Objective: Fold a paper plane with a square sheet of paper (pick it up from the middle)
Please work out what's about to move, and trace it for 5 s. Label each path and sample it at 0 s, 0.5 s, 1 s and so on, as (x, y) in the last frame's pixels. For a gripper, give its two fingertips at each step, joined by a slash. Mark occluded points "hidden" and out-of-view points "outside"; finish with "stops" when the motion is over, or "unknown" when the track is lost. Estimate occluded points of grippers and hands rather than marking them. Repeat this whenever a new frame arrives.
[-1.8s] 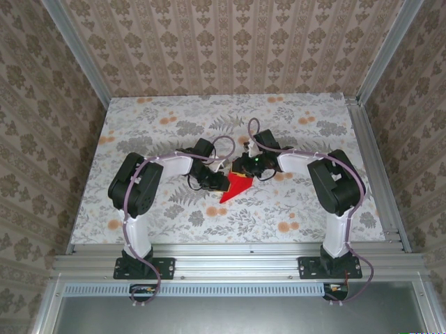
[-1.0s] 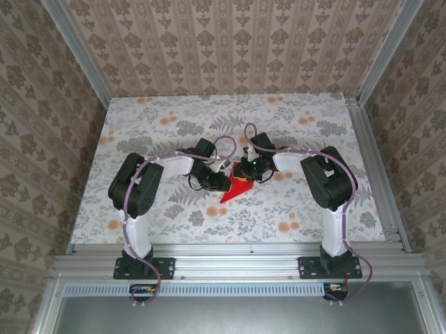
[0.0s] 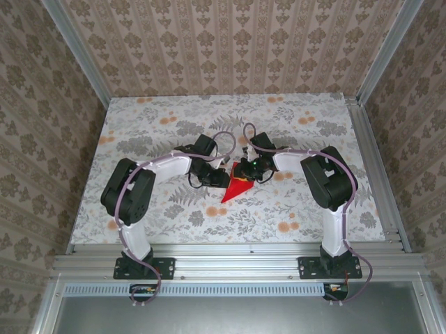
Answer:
robot's left gripper: (225, 186)/(228, 187) (225, 189)/(227, 189) (226, 191)/(227, 191) (226, 191)/(227, 191) (226, 191)/(227, 192) (226, 191)/(228, 191) (228, 191)/(231, 192) (232, 190)/(235, 191) (234, 198)/(235, 198) stops
robot's right gripper: (234, 177)/(237, 178) (234, 177)/(237, 178) (234, 177)/(237, 178) (235, 175)/(238, 177) (233, 182)/(233, 182) (233, 185)/(233, 186) (235, 188)/(236, 188) stops

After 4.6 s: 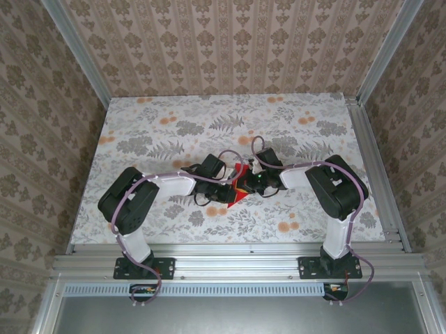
robot's right gripper: (236, 188)/(237, 188) (237, 188)/(237, 188) (237, 187)/(237, 188) (235, 191)/(236, 192) (236, 193)/(237, 193) (242, 186)/(242, 186) (244, 179)/(244, 179) (234, 179)/(235, 179) (239, 176)/(239, 176) (252, 165)/(252, 166) (251, 160)/(252, 160)

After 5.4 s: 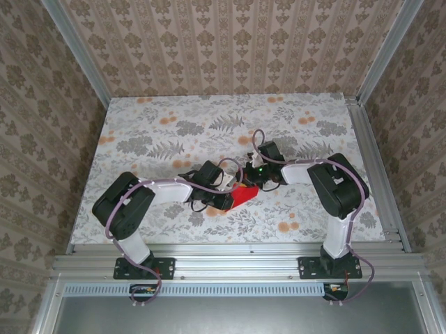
robot's left gripper: (230, 205)/(231, 205) (229, 206)/(230, 207) (227, 210)/(228, 211) (221, 218)/(222, 218) (234, 200)/(235, 201) (231, 204)/(232, 204) (231, 203)/(232, 204) (231, 203)/(232, 203) (229, 204)/(231, 205) (230, 190)/(234, 191) (230, 191)/(233, 192)
robot's right gripper: (233, 181)/(234, 182) (234, 184)/(234, 184) (234, 184)/(235, 185) (235, 184)/(235, 184) (235, 183)/(236, 184) (235, 183)/(236, 183) (239, 179)/(241, 179) (256, 165)/(258, 167) (257, 171)/(261, 175) (248, 182)/(253, 186) (245, 183)/(251, 187)

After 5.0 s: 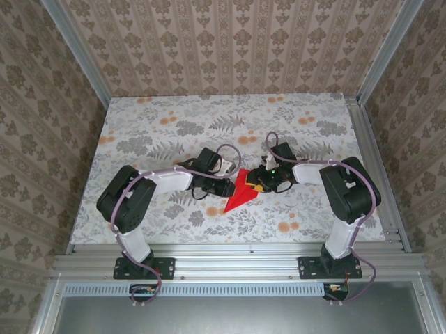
red paper sheet: (244, 190) (244, 189) (244, 188) (245, 186) (245, 184) (245, 183) (241, 180) (236, 171) (234, 160) stops
robot's left gripper: (230, 191)/(233, 192) (231, 193)/(232, 194) (233, 191)/(233, 191) (234, 186)/(234, 186) (233, 186)/(233, 186) (231, 185)/(232, 185) (225, 186)/(231, 185) (212, 182)/(223, 178) (214, 181)/(223, 173) (220, 177)/(225, 171) (223, 175)/(225, 173)
robot's right gripper: (245, 183)/(251, 187) (241, 181)/(247, 185) (243, 184)/(249, 188) (242, 181)/(248, 187) (238, 175)/(243, 181) (239, 179)/(241, 181) (240, 179)/(240, 179) (236, 167)/(236, 167) (233, 156)/(233, 156) stops

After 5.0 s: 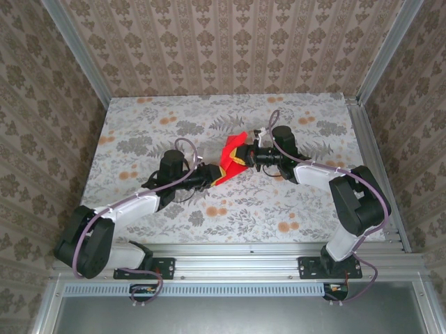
red paper sheet: (231, 159) (231, 160) (220, 157) (205, 153) (221, 168) (231, 178) (232, 181) (233, 184) stops
robot's left gripper: (223, 175)/(225, 173) (222, 174)/(222, 173) (214, 174)/(214, 174) (189, 170)/(189, 170) (204, 183)/(205, 183) (225, 193)/(229, 199) (235, 199)/(245, 207) (202, 184)/(215, 185) (200, 185)/(211, 183) (203, 186)/(214, 184) (213, 189)/(223, 186)
robot's right gripper: (230, 156)/(230, 156) (230, 156)/(230, 157) (234, 156)/(237, 162) (248, 160)/(254, 166) (256, 158)/(262, 165) (261, 157)/(267, 164) (259, 165)/(264, 171) (236, 186)/(239, 188) (234, 192)/(235, 193) (238, 195)/(239, 195) (240, 195)/(241, 195)

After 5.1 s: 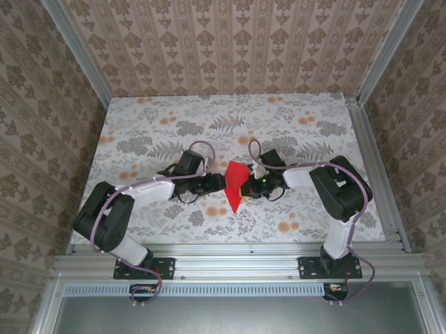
robot's left gripper: (215, 188)/(225, 185) (221, 189)/(230, 185) (224, 185)/(232, 181) (224, 186)/(229, 185) (225, 189)/(226, 188) (226, 187)/(227, 187) (230, 183)/(231, 183) (233, 183)/(234, 183) (237, 183)/(237, 183) (238, 185)/(239, 185) (240, 185)/(241, 185)

